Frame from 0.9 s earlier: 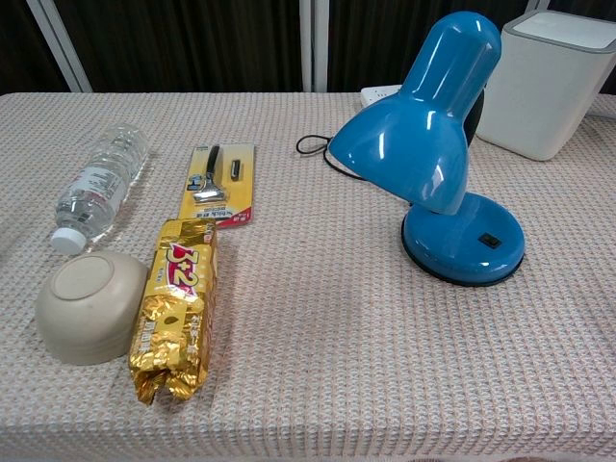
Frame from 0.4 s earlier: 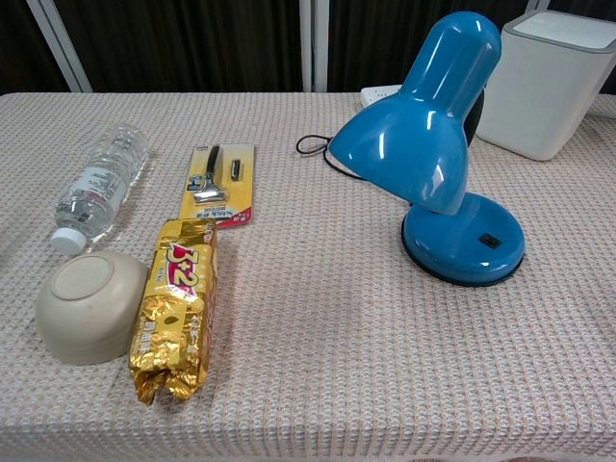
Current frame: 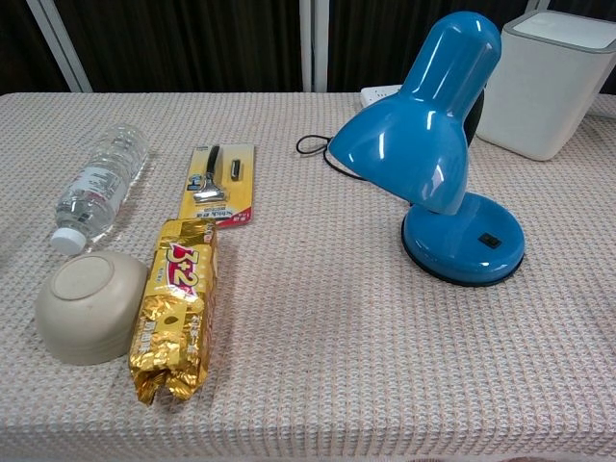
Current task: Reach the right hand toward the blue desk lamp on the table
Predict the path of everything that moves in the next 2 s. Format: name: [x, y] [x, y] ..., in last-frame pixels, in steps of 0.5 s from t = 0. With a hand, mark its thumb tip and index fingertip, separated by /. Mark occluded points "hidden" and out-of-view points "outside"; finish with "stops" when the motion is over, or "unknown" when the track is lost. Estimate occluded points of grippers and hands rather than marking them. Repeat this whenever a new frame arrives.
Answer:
right robot hand: outside outside [614, 214]/[585, 175] [580, 265]/[500, 230] [555, 272]/[481, 239]

